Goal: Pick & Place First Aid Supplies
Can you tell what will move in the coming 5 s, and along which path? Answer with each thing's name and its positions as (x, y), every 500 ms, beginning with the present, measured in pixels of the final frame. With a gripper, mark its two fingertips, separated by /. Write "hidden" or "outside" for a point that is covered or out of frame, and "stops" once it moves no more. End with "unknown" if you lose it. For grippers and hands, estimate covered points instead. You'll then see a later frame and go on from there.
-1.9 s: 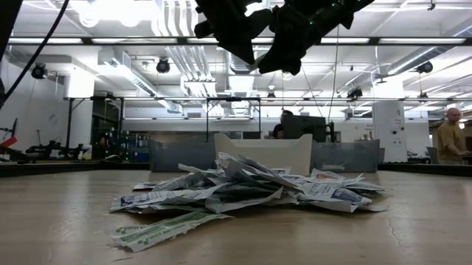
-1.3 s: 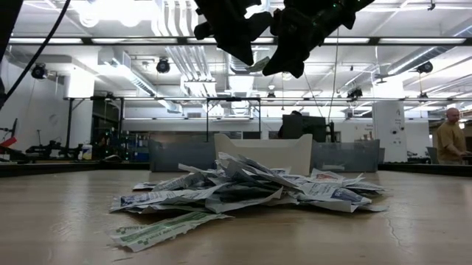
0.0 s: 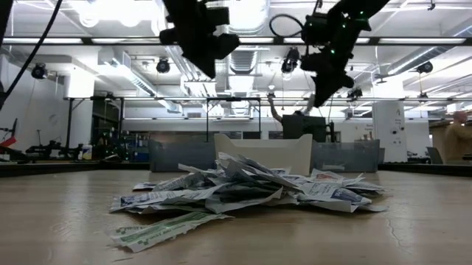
small white sachet: (310, 104) (328, 124) (331, 144) (334, 152) (339, 163) stops
robot's left gripper: (213, 74)/(213, 74) (189, 78)/(189, 78) (170, 83)/(170, 83) (167, 88)/(167, 88) (169, 91)/(169, 91) (174, 92)/(174, 92) (174, 65)/(174, 65) (167, 119)/(167, 119) (169, 146)/(169, 146) (165, 150)/(168, 148) (167, 167)/(168, 167)
robot's right gripper: (318, 108)/(318, 108) (335, 129)/(335, 129) (340, 150)/(340, 150) (339, 151)/(340, 151) (348, 142)/(352, 141) (338, 97)/(341, 97) (329, 53)/(331, 55) (331, 46)/(332, 48) (331, 46)/(332, 48) (332, 27)/(331, 29) (357, 31)/(356, 33)

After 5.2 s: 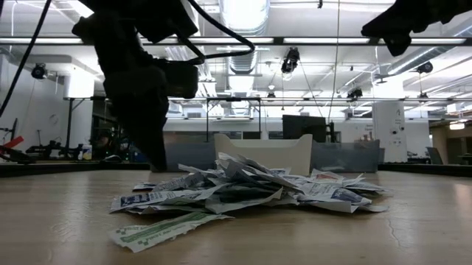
small blue and white packet: (151, 186) (152, 186) (153, 183) (155, 175) (173, 124) (195, 62) (222, 94) (248, 127) hidden hidden hidden
robot's left gripper: (165, 168)/(165, 168) (159, 201)/(158, 204) (156, 197)/(156, 198) (164, 178)/(164, 178) (176, 109)/(176, 109) (200, 57)/(200, 57) (230, 79)/(230, 79) (256, 118)/(256, 118) (254, 143)/(254, 143) (251, 137)/(253, 140) (231, 74)/(235, 72)
robot's right gripper: (362, 32)/(361, 34) (361, 35)/(360, 37) (360, 35)/(360, 37) (361, 38)/(360, 40) (360, 39)/(360, 41) stops

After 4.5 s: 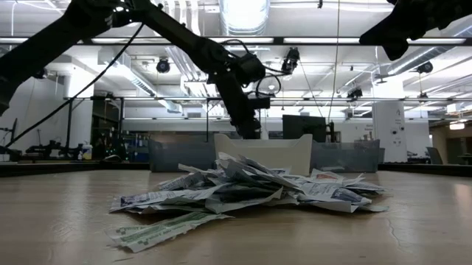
small blue and white packet: (178, 183) (178, 183) (178, 183) (178, 183) (178, 183) (178, 183) (178, 183) (175, 182) (172, 183) hidden (181, 169)
small blue and white packet: (140, 199) (140, 199) (140, 199) (140, 199) (140, 199) (140, 199) (140, 199) (133, 199) (109, 198) (99, 197) (99, 197)
large alcohol wipe packet: (254, 172) (254, 172) (254, 172) (254, 172) (254, 172) (254, 172) (254, 172) (251, 168) (232, 170) (217, 179) (213, 184)
large alcohol wipe packet: (156, 201) (156, 201) (156, 201) (156, 201) (156, 201) (156, 201) (156, 201) (149, 201) (120, 200) (106, 201) (103, 203)
white wipe packet: (206, 174) (206, 174) (206, 174) (206, 174) (206, 174) (206, 174) (206, 174) (206, 171) (188, 164) (170, 167) (164, 172)
robot's left gripper: (251, 137)/(253, 140) (231, 74)/(235, 72) (224, 52)/(229, 41) (188, 125)/(193, 113) (170, 160)/(174, 154) (171, 162)/(177, 155) (169, 171)/(173, 165) (172, 197)/(177, 195) (164, 204)/(168, 204) (182, 187)/(182, 187) (187, 174)/(187, 174)

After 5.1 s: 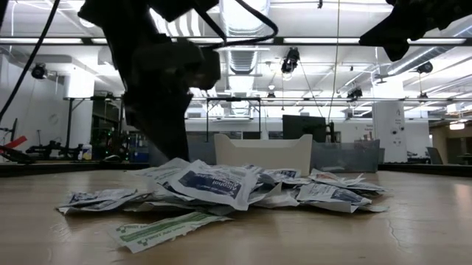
small blue and white packet: (181, 169) (158, 144) (207, 78) (238, 61) (245, 83) hidden hidden hidden hidden hidden hidden
robot's left gripper: (187, 166)/(187, 166) (147, 144)/(147, 144) (215, 49)/(215, 49) (246, 46)/(246, 46) (248, 74)/(248, 74) (261, 109)/(261, 109) (259, 144)/(259, 144) (256, 155)/(256, 155) (254, 149)/(259, 150) (241, 103)/(247, 101) (193, 73)/(197, 67)

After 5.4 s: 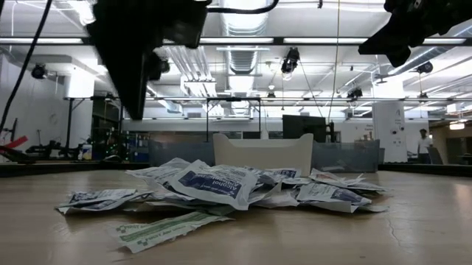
small blue and white packet: (99, 197) (99, 197) (99, 197) (101, 197) (102, 197) (100, 194) (99, 189) (109, 189) stops
robot's left gripper: (140, 118)/(136, 112) (101, 171)/(98, 170) (98, 173)/(92, 170) (86, 203)/(83, 205) (87, 200)/(87, 200) (95, 194)/(95, 194) (96, 180)/(96, 180) (101, 174)/(101, 174) (101, 172)/(103, 174) (78, 174)/(85, 179) (93, 174)/(103, 178)

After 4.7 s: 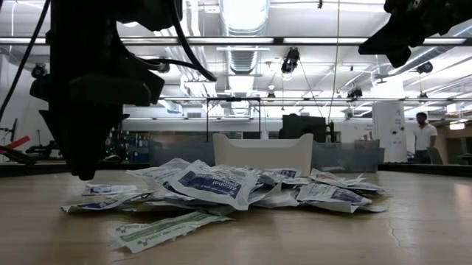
small blue and white packet: (109, 189) (109, 189) (110, 189) (111, 189) (104, 187) (88, 186) (79, 185) stops
robot's left gripper: (81, 174)/(89, 179) (91, 178)/(102, 182) (90, 187)/(102, 190) (87, 202)/(92, 204) (87, 204)/(87, 204) (70, 182)/(70, 182) (100, 165)/(100, 165) (97, 167)/(109, 171) (95, 173)/(105, 177) (82, 196)/(91, 202) (88, 201)/(88, 201)

